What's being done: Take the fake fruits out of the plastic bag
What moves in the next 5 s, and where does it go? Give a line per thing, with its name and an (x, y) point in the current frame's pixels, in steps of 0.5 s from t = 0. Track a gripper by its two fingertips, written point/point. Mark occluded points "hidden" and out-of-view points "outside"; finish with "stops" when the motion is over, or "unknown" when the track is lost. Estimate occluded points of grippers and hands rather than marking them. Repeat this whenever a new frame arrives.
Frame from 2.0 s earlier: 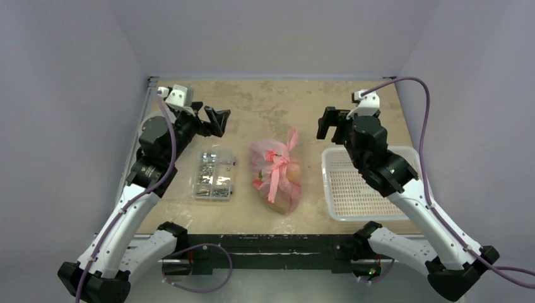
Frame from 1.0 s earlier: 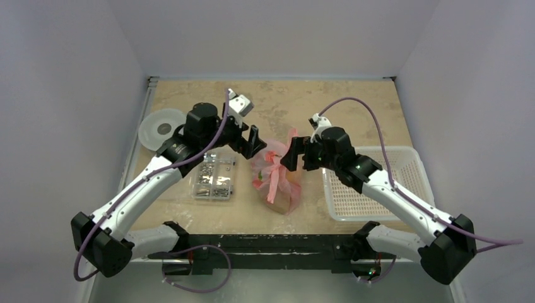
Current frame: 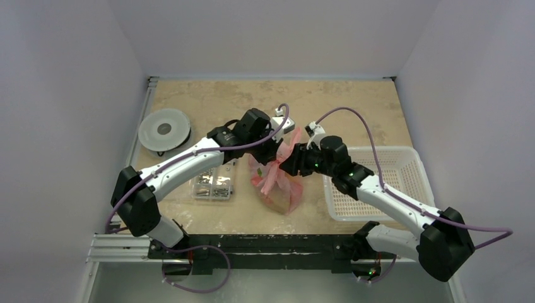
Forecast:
robot's left gripper: (274, 156)/(275, 157) (272, 155)/(272, 156) (266, 147)/(266, 148) (263, 145)/(264, 146) (264, 146)/(264, 147) (262, 145)/(263, 145) (254, 136)/(254, 137) (257, 139)/(257, 139) (259, 140)/(260, 141) (253, 138)/(253, 138) (254, 132)/(270, 147)
robot's right gripper: (280, 166)/(288, 164) (278, 164)/(286, 162) (278, 166)/(279, 166) (292, 175)/(293, 175) (281, 162)/(292, 158) (281, 160)/(282, 159) (296, 161)/(298, 161) (285, 159)/(292, 157) (272, 152)/(282, 148) (285, 150)/(286, 149) (278, 162)/(279, 162)

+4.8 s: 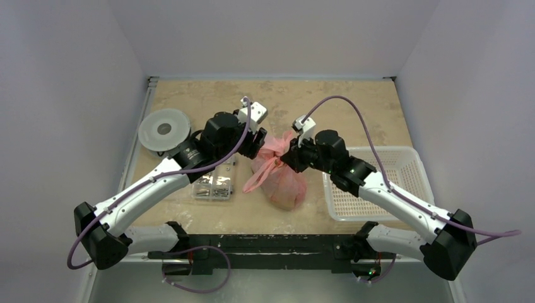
pink plastic bag: (277, 172) (275, 178) (274, 179) (276, 172) (279, 174) (279, 177) (274, 175) (271, 173) (272, 174) (273, 180) (272, 183)
robot's left gripper: (251, 131)/(264, 141) (266, 143)/(278, 158) (272, 148)/(275, 152) (266, 141)/(267, 142) (257, 136)/(258, 137) (268, 143)/(281, 159) (262, 143)/(262, 144) (264, 145)/(265, 145) (267, 148)/(268, 149) stops
robot's right gripper: (281, 157)/(282, 157) (277, 165)/(278, 164) (281, 161)/(282, 160) (289, 152)/(290, 152) (296, 164)/(297, 164) (291, 168)/(292, 167) (292, 170)/(293, 169) (286, 169)/(295, 164) (280, 164)/(283, 162) (297, 180)/(298, 179) (284, 200)/(286, 199)

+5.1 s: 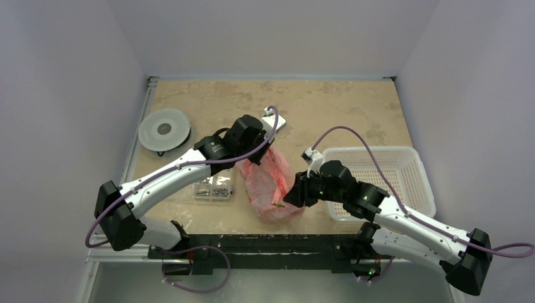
pink plastic bag: (271, 183) (272, 182) (272, 182) (264, 174) (263, 174) (264, 174) (264, 174) (263, 176) (261, 177) (258, 179) (256, 178)
robot's left gripper: (265, 149)/(266, 150) (267, 149)/(268, 150) (266, 146)/(267, 147) (254, 138)/(255, 139) (257, 144)/(258, 144) (258, 141)/(259, 142) (258, 141)/(259, 142) (259, 146)/(260, 146) (259, 141)/(260, 141) (257, 141)/(263, 146) (237, 125)/(260, 138)
robot's right gripper: (284, 199)/(289, 196) (275, 181)/(289, 175) (280, 177)/(285, 175) (284, 185)/(285, 185) (287, 198)/(290, 197) (279, 174)/(296, 167) (288, 184)/(290, 184) (286, 210)/(287, 210) (273, 210)/(274, 209) (260, 223)/(265, 219) (257, 218)/(268, 211)

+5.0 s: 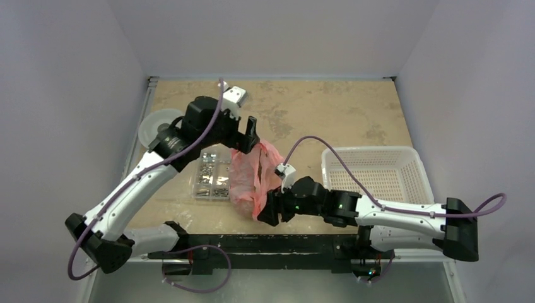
pink plastic bag: (256, 177) (256, 176) (259, 176) (261, 177) (261, 178) (266, 173) (278, 164) (276, 168) (273, 173) stops
robot's left gripper: (235, 126)/(258, 138) (231, 196)/(246, 197) (246, 206)/(267, 209) (253, 199)/(276, 206) (257, 204)/(272, 209) (256, 212)/(257, 213) (252, 201)/(253, 201) (261, 205)/(262, 205) (259, 208)/(260, 208) (256, 209)/(256, 210) (255, 212)/(256, 212)
robot's right gripper: (258, 217)/(268, 210) (257, 211)/(268, 202) (270, 191)/(286, 183) (281, 167)/(300, 161) (275, 173)/(289, 169) (275, 171)/(276, 171) (285, 113)/(286, 113) (272, 113)/(282, 110) (274, 151)/(295, 139) (262, 186)/(275, 176) (252, 186)/(260, 181)

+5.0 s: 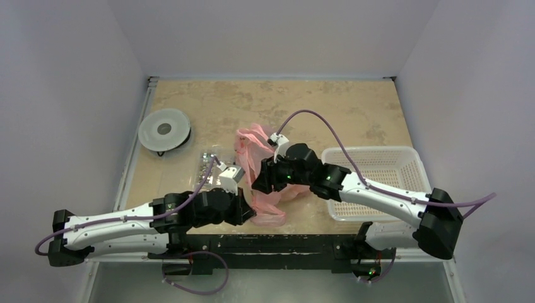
robot's left gripper: (255, 212)/(256, 212) (238, 208)/(256, 212) (235, 191)/(257, 193) (217, 193)/(238, 198) (240, 183)/(264, 185) (238, 198)/(246, 197) (224, 196)/(224, 196) (225, 204)/(234, 203) (206, 179)/(231, 182) (222, 161)/(247, 172) (226, 154)/(241, 155)
robot's right gripper: (252, 186)/(260, 181) (256, 187)/(257, 186) (258, 185)/(258, 185) (261, 184)/(262, 184) (260, 186)/(261, 185) (270, 180)/(271, 180) (327, 159)/(328, 159) (313, 162)/(316, 162) (293, 168)/(317, 162) (280, 159)/(305, 144) (271, 147)/(287, 138)

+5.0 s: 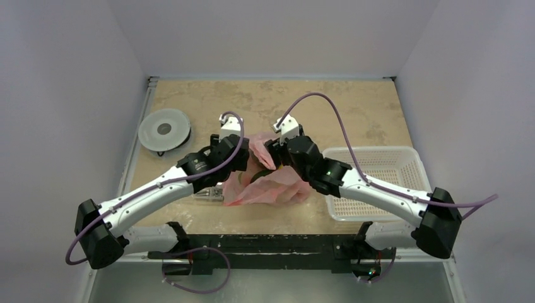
pink plastic bag: (267, 172) (270, 165) (273, 163) (272, 163) (269, 164) (267, 164) (262, 165) (262, 180) stops
yellow fake fruit: hidden (283, 172) (283, 175) hidden hidden hidden hidden (277, 185) (278, 184) (279, 182) (282, 181)
robot's left gripper: (225, 154)/(242, 156) (238, 158)/(239, 158) (244, 153)/(244, 153) (227, 148)/(227, 148) (213, 160)/(221, 157) (220, 138)/(242, 148) (238, 133)/(250, 141) (245, 142)/(246, 142) (241, 140)/(248, 145) (235, 134)/(247, 143) (235, 135)/(245, 142)
robot's right gripper: (271, 148)/(288, 138) (292, 121)/(293, 120) (297, 133)/(297, 133) (313, 125)/(314, 125) (308, 126)/(330, 126) (308, 130)/(332, 138) (281, 158)/(303, 168) (297, 212)/(302, 212) (291, 205)/(312, 201) (274, 188)/(297, 176) (266, 170)/(289, 152)

